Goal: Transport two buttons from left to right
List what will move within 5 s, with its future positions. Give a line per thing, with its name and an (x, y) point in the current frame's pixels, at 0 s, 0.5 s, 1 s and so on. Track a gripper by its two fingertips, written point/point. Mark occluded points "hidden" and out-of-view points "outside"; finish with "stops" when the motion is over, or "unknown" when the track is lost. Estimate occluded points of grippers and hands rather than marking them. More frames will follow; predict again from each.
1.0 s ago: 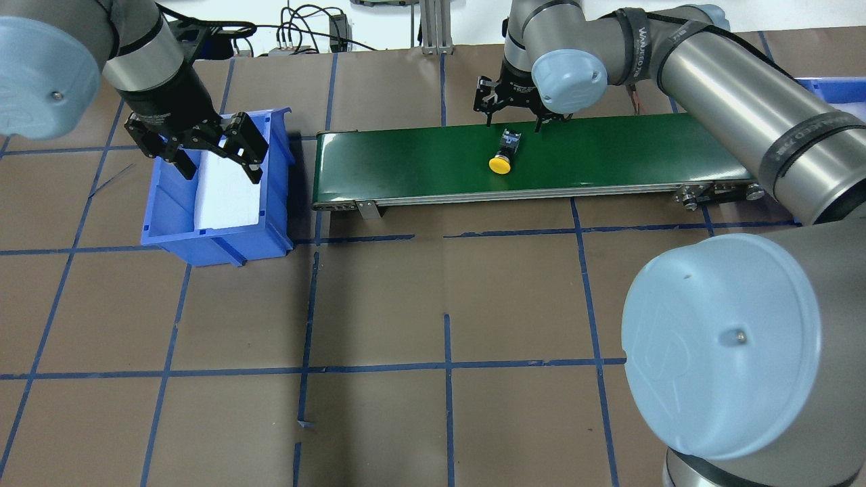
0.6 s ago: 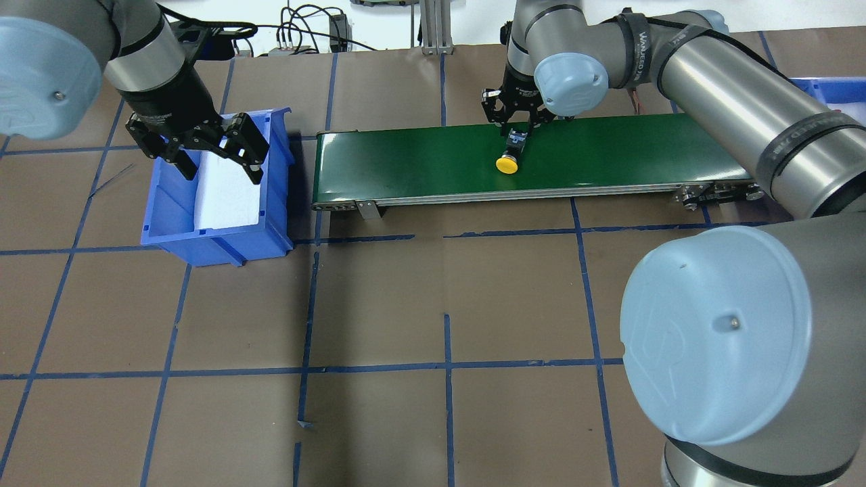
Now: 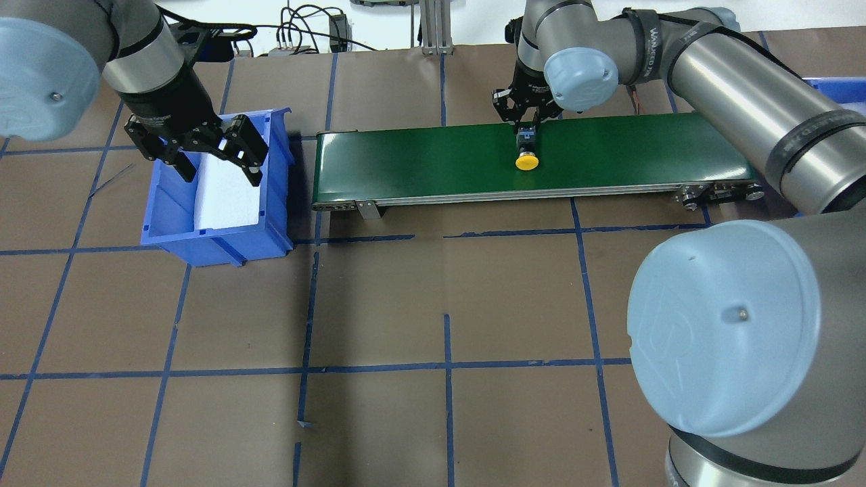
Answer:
yellow-capped push button: (526, 149) (601, 131) (702, 121) hidden hidden hidden hidden hidden (863, 112) (854, 119) (840, 120)
robot's right gripper: (519, 130)/(536, 129) (578, 108)/(595, 106) (681, 98)/(699, 93) (783, 97)/(802, 91) (844, 82)/(863, 75) (865, 73)/outside (858, 82)/outside (849, 87)/(865, 80) (840, 93)/(855, 86) (837, 95)/(852, 89) (825, 96)/(856, 83)

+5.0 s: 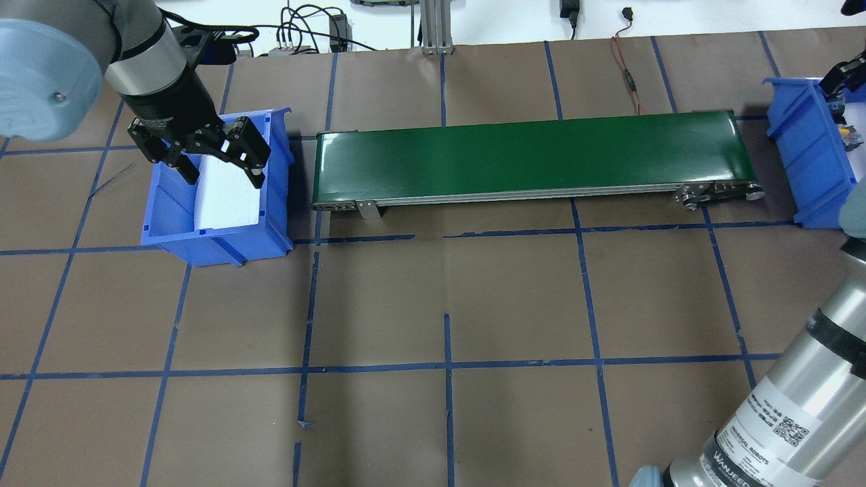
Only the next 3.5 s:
robot's right gripper: (825, 96)/(855, 84) (826, 94)/(861, 80) (840, 78)/outside (788, 50)/(831, 29) (668, 25)/(721, 14) (577, 43)/(635, 42) (565, 82)/(630, 78) (581, 106)/(652, 102)

